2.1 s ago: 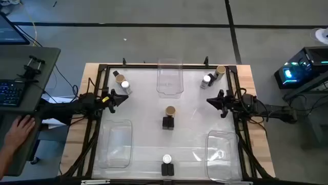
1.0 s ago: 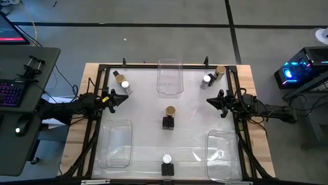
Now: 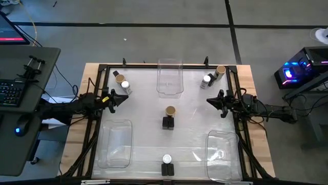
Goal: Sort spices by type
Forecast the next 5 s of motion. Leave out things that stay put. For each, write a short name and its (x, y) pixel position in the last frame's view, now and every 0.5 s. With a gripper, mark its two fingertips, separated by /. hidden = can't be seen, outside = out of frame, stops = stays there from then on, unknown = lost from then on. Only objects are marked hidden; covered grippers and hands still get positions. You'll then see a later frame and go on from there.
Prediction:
black rectangular spice tin: (211, 80) (211, 80) (211, 80) (211, 80) (211, 80) (211, 80) (210, 80) (210, 80) (211, 79) (213, 82) (220, 98)
white-capped spice jar: (205, 82) (205, 82) (205, 82) (205, 82) (205, 82) (205, 82) (203, 83) (198, 85) stops
robot's right gripper: (206, 100)/(206, 100) (206, 100)/(206, 100) (217, 84)/(217, 84) (206, 72)/(208, 71) (209, 70)/(218, 70) (212, 73)/(221, 73) (209, 78)/(217, 76) (208, 77)/(216, 75) (207, 81)/(215, 78) (211, 78)/(214, 77) (215, 99)/(219, 98)

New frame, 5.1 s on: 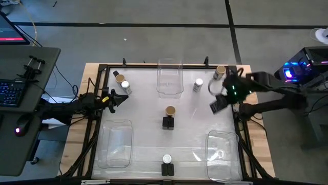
black rectangular spice tin: (221, 101) (229, 147) (230, 142) (229, 138) (224, 136) (224, 137) hidden (225, 134) stops
clear plastic bin: (223, 156) (223, 156) (224, 155) (224, 153) (224, 150) stops
robot's right gripper: (218, 107)/(221, 106) (228, 146)/(232, 145) (231, 142)/(235, 140) (224, 133)/(228, 132) (223, 134)/(227, 133) (223, 136)/(227, 135) (224, 134)/(230, 134) (226, 134)/(232, 134) (210, 126)/(215, 124) (183, 118)/(185, 113) (165, 123)/(168, 120)

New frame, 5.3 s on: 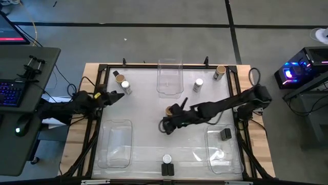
black rectangular spice tin: hidden hidden hidden hidden (171, 123) (171, 123) (171, 123) (186, 122) (197, 116) stops
robot's left gripper: (124, 94)/(124, 94) (134, 104)/(134, 104) (141, 106)/(141, 106) (141, 105)/(141, 105) (141, 103)/(141, 103) (141, 105)/(141, 105) (141, 105)/(141, 105) (141, 104)/(141, 104) (146, 102)/(146, 102) (180, 117)/(180, 117) (190, 125)/(190, 125)
robot's right gripper: (164, 125)/(167, 123) (172, 126)/(172, 125) (171, 120)/(171, 120) (172, 122)/(172, 122) (189, 120)/(189, 120) (180, 127)/(180, 127) (175, 125)/(175, 125) (192, 120)/(192, 120) (201, 106)/(201, 106) (209, 108)/(209, 108) (208, 106)/(208, 106)

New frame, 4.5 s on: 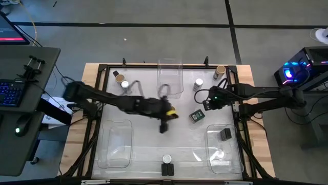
robot's left gripper: (180, 117)/(180, 117) (190, 125)/(190, 125) (187, 126)/(187, 126) (191, 121)/(191, 121) (191, 121)/(191, 121) (189, 120)/(189, 120) (189, 120)/(189, 120) (188, 118)/(188, 118) (188, 110)/(188, 110) (162, 100)/(162, 100) (142, 95)/(142, 95)
robot's right gripper: (209, 108)/(209, 108) (208, 106)/(208, 106) (206, 107)/(206, 107) (206, 111)/(206, 111) (201, 112)/(201, 112) (199, 112)/(199, 112) (192, 113)/(192, 113) (191, 115)/(191, 115) (196, 103)/(196, 103) (193, 99)/(195, 99) (195, 109)/(201, 107)

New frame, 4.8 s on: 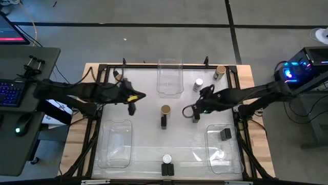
black rectangular spice tin: (196, 116) (196, 116) (196, 116) (198, 118) (205, 124) (213, 132) (212, 134) stops
robot's left gripper: (145, 95)/(145, 95) (142, 95)/(142, 95) (142, 96)/(142, 96) (143, 94)/(143, 94) (143, 88)/(143, 88) stops
robot's right gripper: (198, 104)/(202, 102) (194, 112)/(202, 110) (192, 116)/(200, 114) (198, 113)/(202, 112) (215, 137)/(218, 137) (221, 134)/(225, 134) (220, 135)/(224, 135) (220, 135)/(225, 134) (219, 134)/(226, 134) (219, 135)/(227, 135) (215, 136)/(219, 136)

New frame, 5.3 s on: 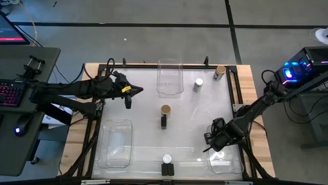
black rectangular spice tin: (209, 138) (212, 139) hidden hidden hidden (216, 142) (214, 141) (216, 142) (219, 138) stops
robot's right gripper: (216, 138)/(217, 138) (220, 137)/(221, 137) (220, 146)/(220, 146) (230, 143)/(230, 143) (228, 143)/(228, 143) (227, 141)/(227, 141) (223, 140)/(223, 140) (227, 143)/(227, 143) (235, 142)/(235, 142) (233, 140)/(233, 140) (228, 138)/(228, 138)

